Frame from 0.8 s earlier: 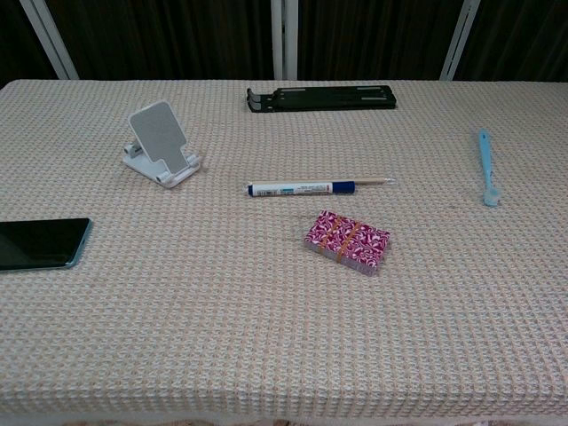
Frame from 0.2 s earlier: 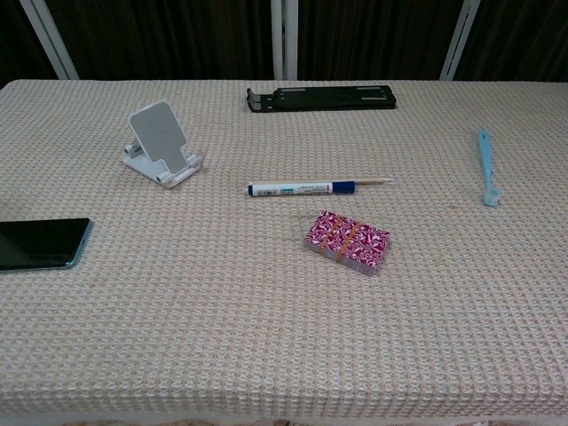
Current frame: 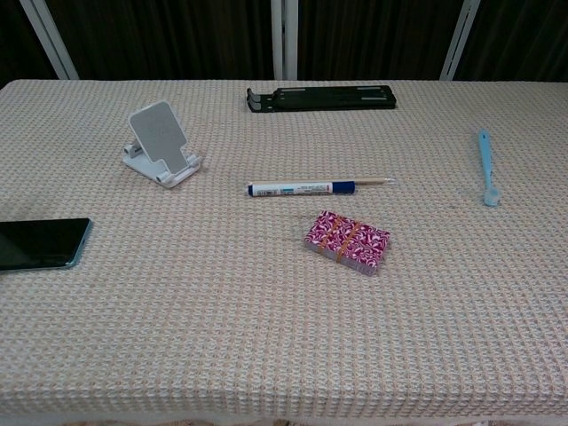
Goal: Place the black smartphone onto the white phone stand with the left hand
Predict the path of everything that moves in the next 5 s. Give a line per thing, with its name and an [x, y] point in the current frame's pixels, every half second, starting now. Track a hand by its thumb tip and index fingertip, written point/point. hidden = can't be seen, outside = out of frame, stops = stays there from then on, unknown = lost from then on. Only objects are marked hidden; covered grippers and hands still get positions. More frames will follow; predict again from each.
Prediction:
black smartphone: [20, 245] [20, 245] [20, 245] [20, 245] [18, 247] [15, 248] [15, 242] [17, 223] [14, 155] [35, 65] [96, 51]
left robot hand: outside [21, 258]/[32, 182] [6, 255]/[24, 198] [1, 264]/[17, 212] [0, 271]/[14, 220] [0, 270]/[16, 220] [0, 261]/[14, 211] [0, 242]/[8, 192] [0, 173]/[1, 127] [9, 79]/[30, 42] [55, 48]/[114, 7]

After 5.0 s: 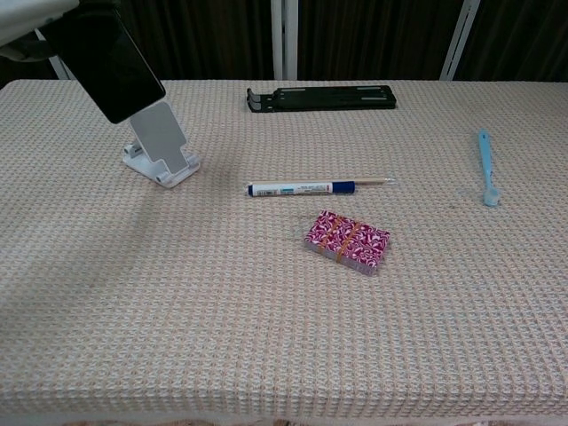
black smartphone: [96, 51] [115, 76] [132, 96] [146, 110] [153, 112] [151, 112] [151, 114] [151, 116] [151, 116] [149, 114] [147, 112]
left robot hand: [55, 48]/[114, 7] [78, 80]/[131, 41] [100, 101]/[151, 64] [116, 113]/[164, 79] [124, 113]/[172, 82] [123, 113]/[172, 83] [124, 116]/[174, 88] [123, 119]/[175, 91] [121, 119]/[186, 88] [119, 121]/[193, 86] [114, 114]/[196, 69]

